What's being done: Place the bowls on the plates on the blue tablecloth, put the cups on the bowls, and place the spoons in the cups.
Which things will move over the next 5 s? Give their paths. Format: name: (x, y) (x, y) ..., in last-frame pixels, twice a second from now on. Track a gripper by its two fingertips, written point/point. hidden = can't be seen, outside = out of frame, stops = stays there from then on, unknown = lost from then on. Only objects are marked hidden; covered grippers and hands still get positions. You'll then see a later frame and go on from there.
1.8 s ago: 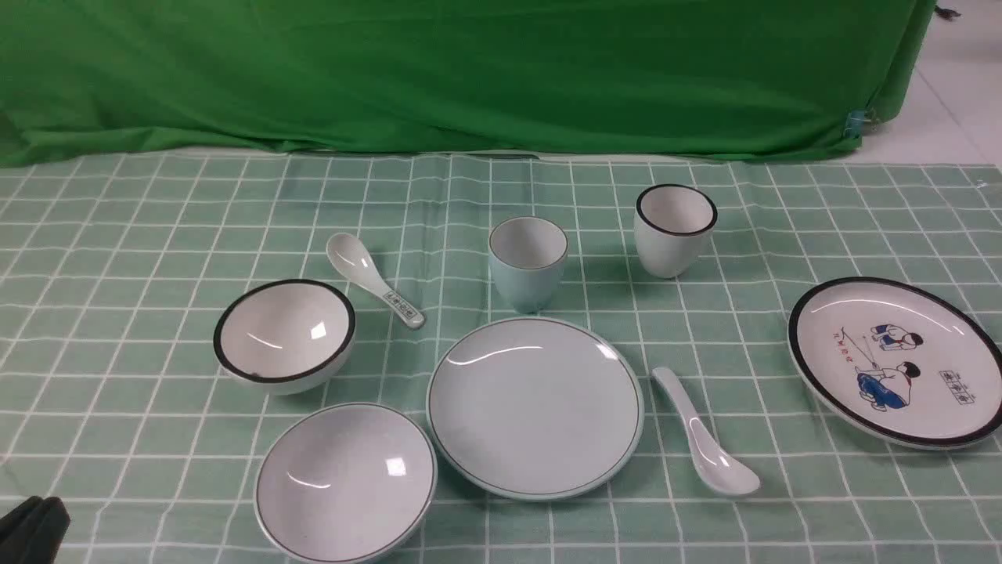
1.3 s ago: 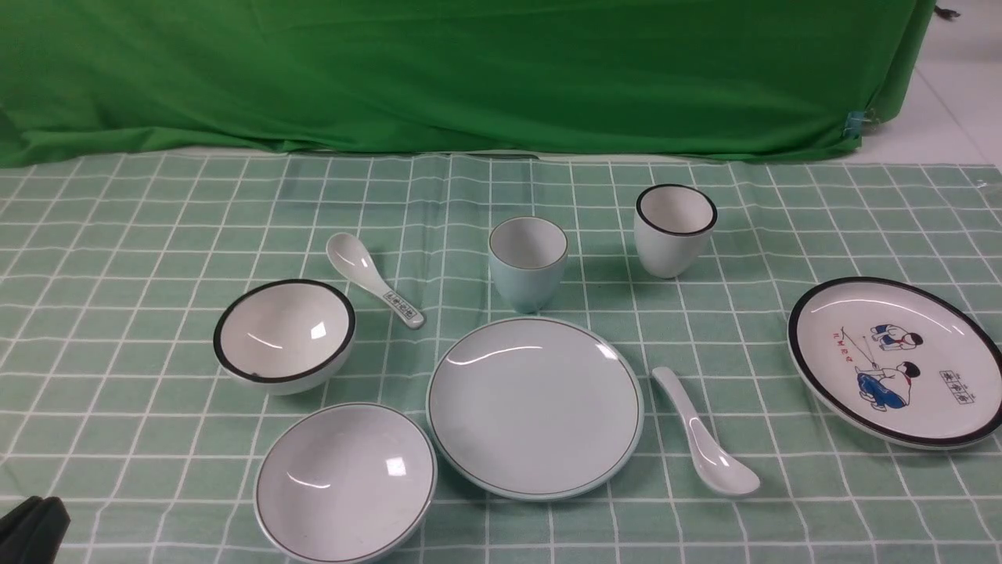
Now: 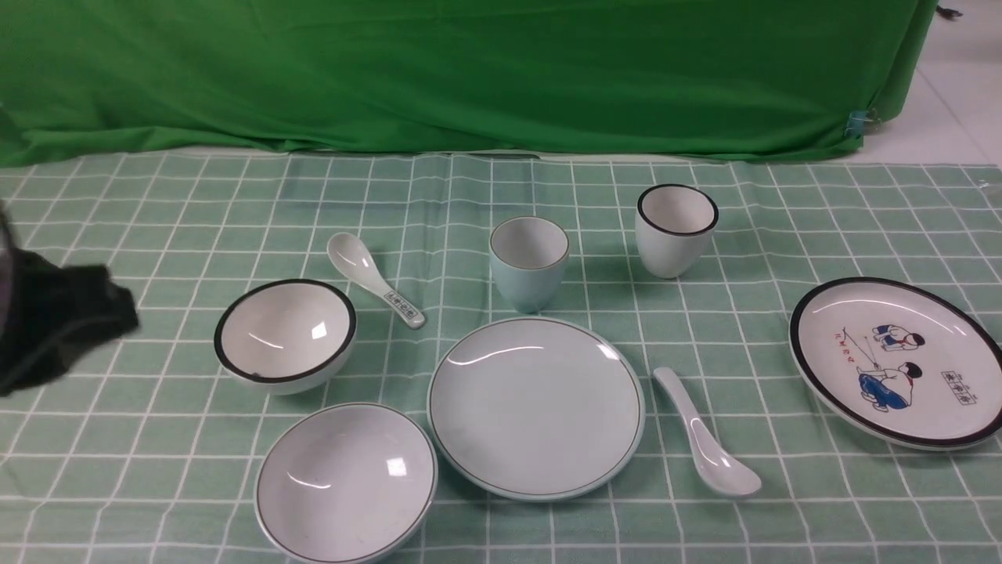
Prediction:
pale blue bowl: (346, 483) (346, 483) (346, 483) (352, 479) (436, 364) (510, 366) (535, 376) stops
robot's left gripper: (106, 304)/(108, 303) (267, 461)/(268, 461) (227, 436)/(296, 447) (268, 484)/(283, 487) (358, 346)/(361, 346) (458, 350)/(460, 350) (464, 367)/(478, 367) (461, 203)/(521, 206) (484, 249)/(528, 252) (481, 170)/(481, 170) (490, 182)/(521, 189)
robot's right gripper: outside outside (909, 441)/(913, 439) (903, 423)/(908, 421) (901, 424)/(907, 420) (900, 384)/(910, 379) (898, 379)/(912, 372) (896, 377)/(913, 368) (899, 376)/(918, 365) stops

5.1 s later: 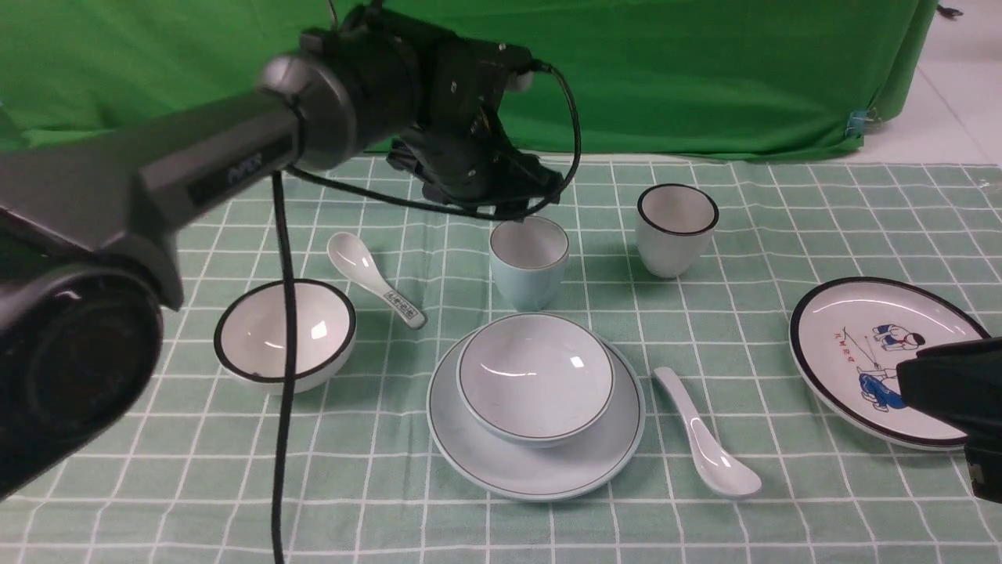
pale blue cup: (528, 263) (521, 276) (514, 290) (521, 320) (534, 352) stops
plain ceramic spoon: (706, 437) (706, 437) (706, 437) (706, 437) (706, 437) (706, 437) (706, 437) (706, 437) (722, 410) (620, 233) (518, 263)
robot's left gripper: (483, 198)/(523, 208) (482, 252)/(513, 260) (476, 137)/(480, 138) (498, 315)/(501, 316) (495, 340)/(501, 342) (457, 271)/(491, 284) (341, 195)/(342, 195) (147, 301)/(148, 301) (83, 323)/(85, 323) (91, 310)/(92, 311) (94, 303)/(96, 304)
robot's right gripper: (903, 372)/(922, 361) (905, 369)/(925, 358) (905, 370)/(926, 359) (904, 363)/(927, 350) (902, 352)/(926, 339) (838, 381)/(855, 374) (718, 372)/(762, 357) (657, 402)/(704, 383) (666, 402)/(683, 396) (589, 168)/(611, 161) (494, 208)/(513, 197)

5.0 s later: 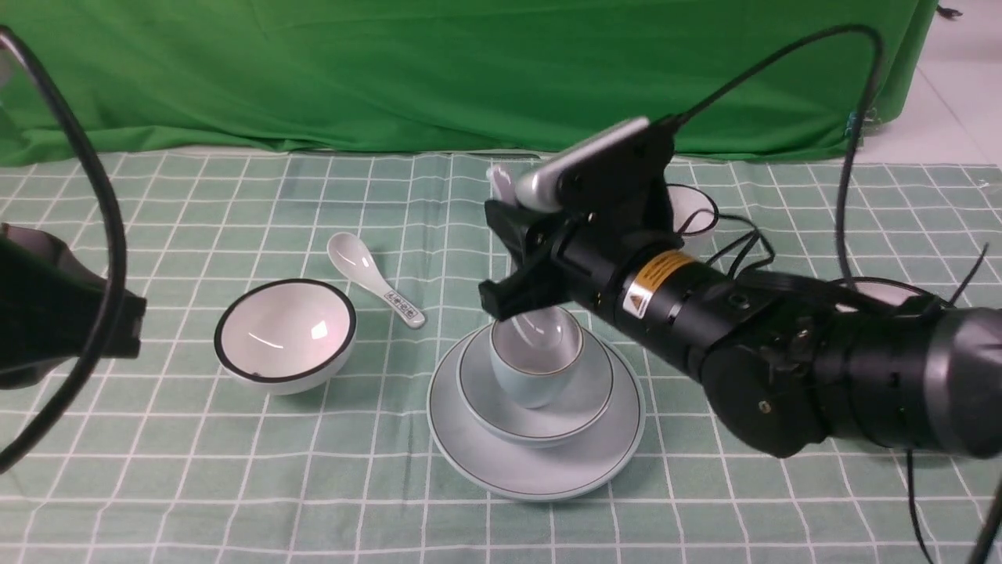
plain ceramic spoon: (518, 263) (520, 301) (521, 307) stops
robot's left gripper: (94, 303)/(96, 304) (90, 301)/(92, 301) (101, 266)/(103, 267) (138, 162)/(140, 163) (149, 404)/(150, 405) (142, 430)/(144, 431) (78, 381)/(80, 382) (18, 495)/(20, 495) (30, 510)/(32, 510) stops
robot's right gripper: (494, 208)/(513, 197) (485, 254)/(507, 242) (614, 324)/(637, 306) outside outside outside outside outside outside outside outside

